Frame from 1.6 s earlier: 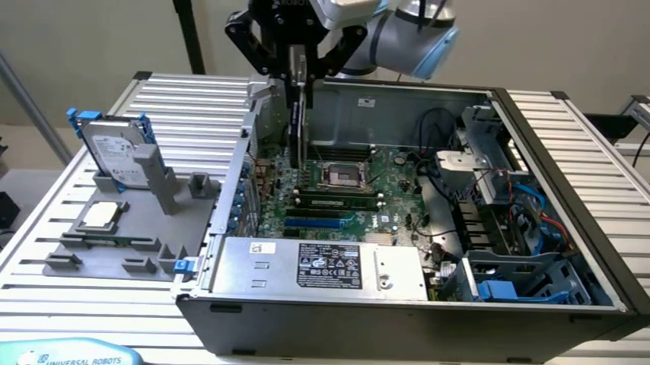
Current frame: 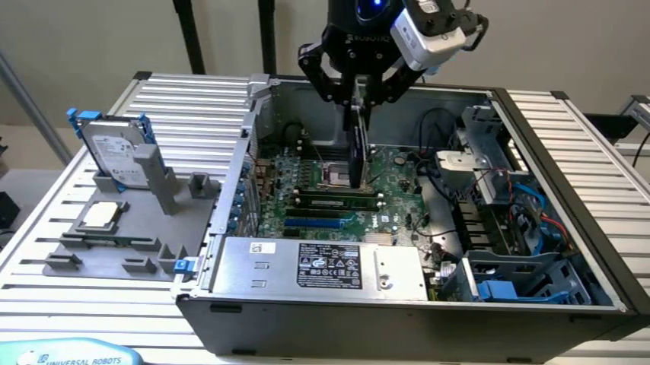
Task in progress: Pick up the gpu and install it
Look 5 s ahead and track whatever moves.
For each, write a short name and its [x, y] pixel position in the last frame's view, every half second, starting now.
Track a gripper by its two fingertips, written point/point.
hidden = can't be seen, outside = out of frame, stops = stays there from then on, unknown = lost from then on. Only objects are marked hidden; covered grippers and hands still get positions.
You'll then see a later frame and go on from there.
graphics card with black shroud: [356, 144] [363, 149] [367, 151] [370, 153] stops
gripper: [363, 127]/[349, 127] [369, 132]/[356, 132] [372, 134]/[359, 134] [375, 136]/[361, 135] [375, 136]/[361, 135] [375, 136]/[361, 135] [375, 136]/[361, 135] [374, 137]/[361, 137] [373, 139]/[360, 139] [372, 141]/[360, 142] [372, 143]/[360, 145]

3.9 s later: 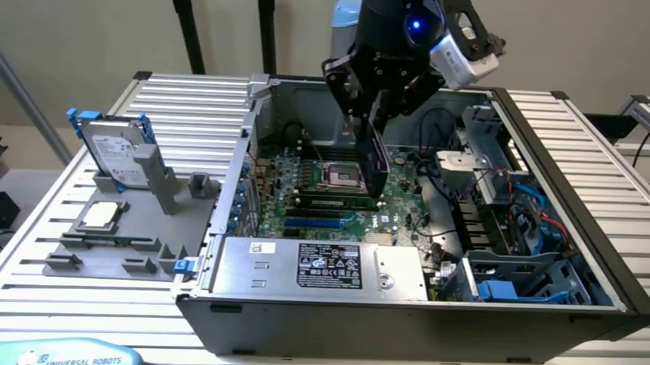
gripper: [373, 138]/[360, 139] [373, 140]/[360, 141] [372, 142]/[360, 144] [371, 144]/[360, 147] [371, 146]/[360, 150] [371, 148]/[361, 152] [371, 149]/[362, 155] [371, 151]/[363, 157] [371, 154]/[364, 160] [370, 156]/[364, 163] [370, 158]/[365, 166]

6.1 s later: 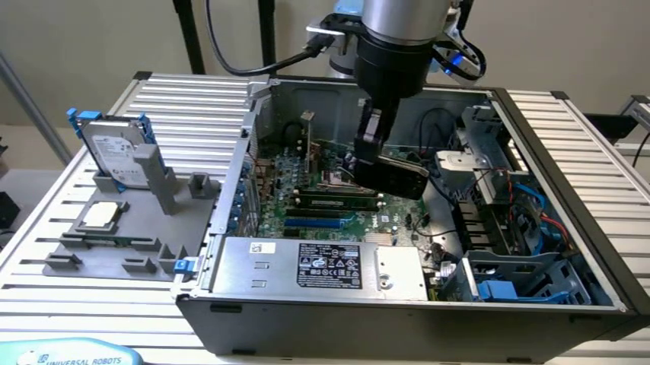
graphics card with black shroud: [367, 169] [366, 171] [365, 173] [364, 175] [352, 176] [339, 183] [330, 189] [324, 194] [319, 197] stops
gripper: [369, 165]/[366, 173] [368, 168]/[366, 177] [367, 171]/[367, 180] [364, 172]/[364, 180] [351, 172]/[351, 181] [336, 176]/[336, 185] [332, 185]/[332, 194] [326, 189]/[325, 198] [320, 193]/[319, 203] stops

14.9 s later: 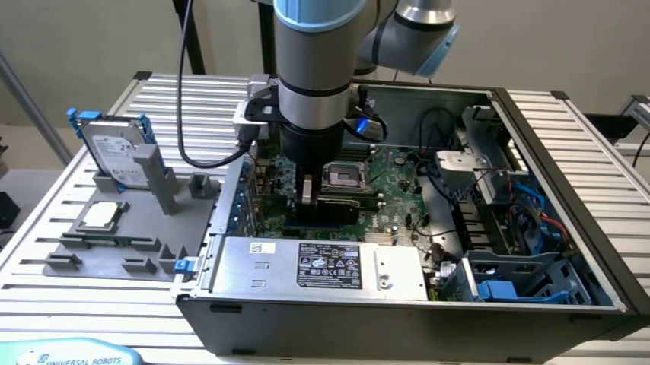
gripper: [308, 205]/[308, 214] [308, 206]/[308, 215] [308, 206]/[308, 215] [308, 206]/[308, 215] [308, 207]/[308, 216] [308, 208]/[308, 216] [308, 209]/[307, 217] [308, 206]/[307, 218] [309, 197]/[308, 210] [311, 187]/[310, 199] [312, 182]/[311, 190]

